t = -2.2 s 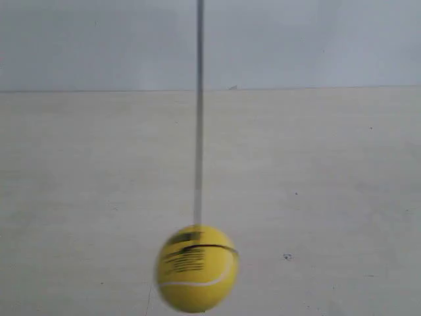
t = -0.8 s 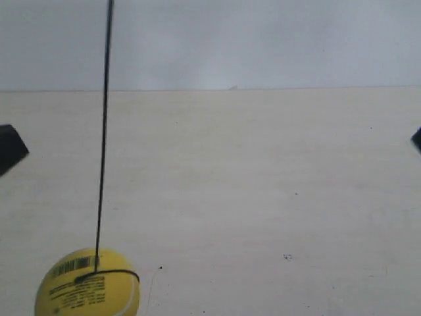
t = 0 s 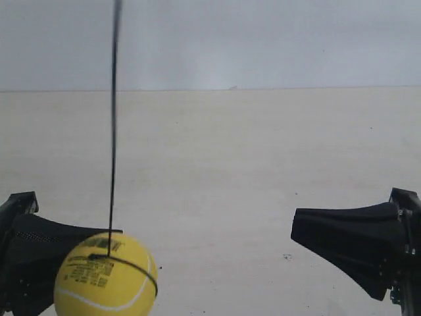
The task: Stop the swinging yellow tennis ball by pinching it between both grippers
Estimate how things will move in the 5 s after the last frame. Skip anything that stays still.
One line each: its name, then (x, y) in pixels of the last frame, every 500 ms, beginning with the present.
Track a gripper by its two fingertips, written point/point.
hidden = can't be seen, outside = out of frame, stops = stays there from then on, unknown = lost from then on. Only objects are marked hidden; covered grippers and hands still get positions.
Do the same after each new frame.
yellow tennis ball: (106, 283) (297, 290) (213, 308) (259, 293) (229, 306) (235, 304) (223, 310) (208, 298) (200, 274) (197, 287) (206, 311)
robot's left gripper: (133, 244)/(133, 249) (142, 258)/(142, 263) (175, 238)/(176, 242) (206, 250)/(206, 254) (202, 280)/(201, 287) (201, 296)/(200, 303) (199, 291)/(199, 298) (179, 279)/(180, 284) outside (138, 284)/(138, 291) (166, 313)/outside
robot's right gripper: (285, 224)/(285, 224) (281, 250)/(281, 250) (289, 172)/(289, 172) (291, 176)/(291, 176) (277, 208)/(277, 208) (270, 246)/(270, 246) outside outside (245, 302)/(245, 302) (241, 255)/(241, 255) (241, 272)/(241, 272)

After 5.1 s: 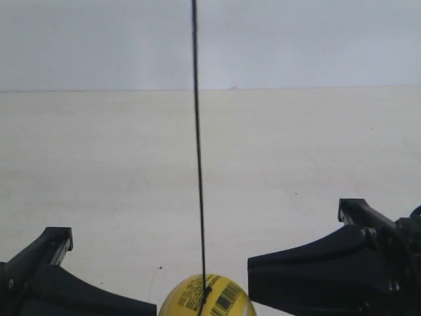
yellow tennis ball: (207, 315) (207, 315) (206, 311) (203, 288) (199, 265) (193, 270) (187, 275) (192, 293) (199, 313) (188, 297) (177, 288)
robot's left gripper: outside outside outside outside outside (157, 309)/outside (156, 309)/outside (156, 309)/outside (157, 307)/(157, 315) (157, 307)/(157, 315) outside
robot's right gripper: (241, 278)/(241, 278) outside (244, 315)/(244, 315) (244, 315)/(244, 315) (243, 301)/(243, 301) (242, 284)/(242, 284) (241, 278)/(241, 278) (241, 275)/(241, 275) (241, 273)/(241, 273) (237, 287)/(237, 287) (208, 265)/(208, 265)

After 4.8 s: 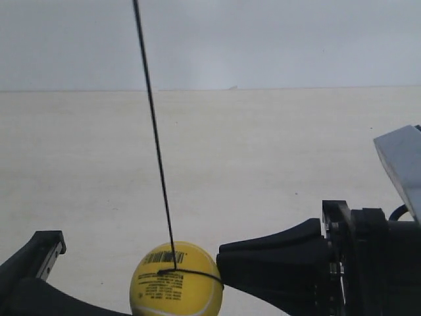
yellow tennis ball: (176, 288) (178, 286) (184, 259) (149, 281) (158, 310) (159, 315) (174, 271) (170, 293) (164, 315) (161, 315) (160, 315)
robot's left gripper: outside outside (159, 284)/(159, 290) (158, 273)/(158, 278) (159, 282)/(159, 288) (158, 307)/(159, 313) (138, 264)/(139, 269) (121, 252)/(122, 258) (125, 275)/(125, 282) (125, 289)/(125, 296) outside
robot's right gripper: (209, 267)/(209, 267) (209, 264)/(209, 264) (209, 269)/(209, 269) (202, 299)/(202, 299) (204, 302)/(204, 302) outside outside (201, 271)/(201, 271) (200, 272)/(200, 272) (200, 285)/(200, 285) (201, 311)/(201, 311)

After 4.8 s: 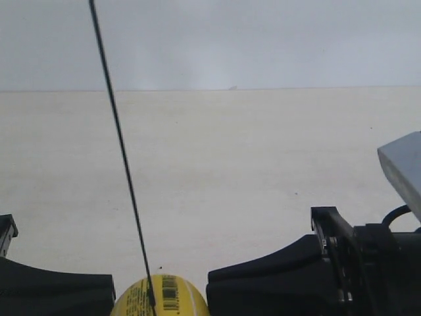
yellow tennis ball: (160, 315) (161, 315) (161, 315) (168, 315) (164, 315) (161, 315) (169, 306) (159, 311) (162, 315) (165, 315) (171, 315)
robot's left gripper: (125, 291)/(125, 298) outside outside outside outside outside (124, 293)/(124, 299) (70, 222)/(72, 225) outside outside outside
robot's right gripper: (201, 292)/(201, 292) outside outside outside outside outside (221, 292)/(221, 292) (255, 245)/(255, 245) (374, 128)/(374, 128) outside outside

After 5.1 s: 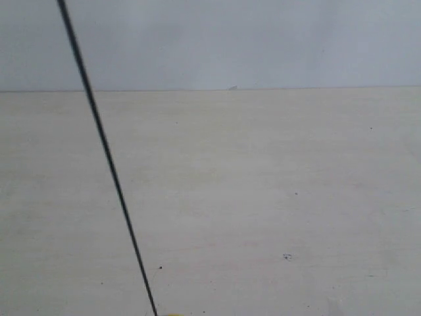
yellow tennis ball: (172, 315) hidden (177, 315) (172, 315) hidden hidden hidden (176, 315) (185, 315) (175, 315) (172, 315)

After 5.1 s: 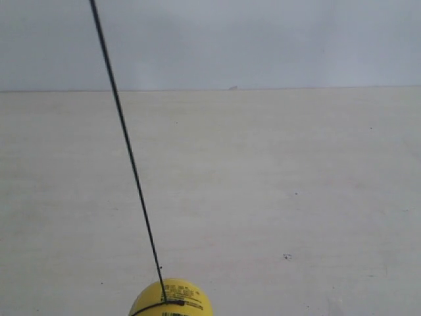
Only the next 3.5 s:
yellow tennis ball: (171, 315) (173, 311) (169, 296) (176, 315) (173, 315) (172, 313) (172, 305) (165, 315)

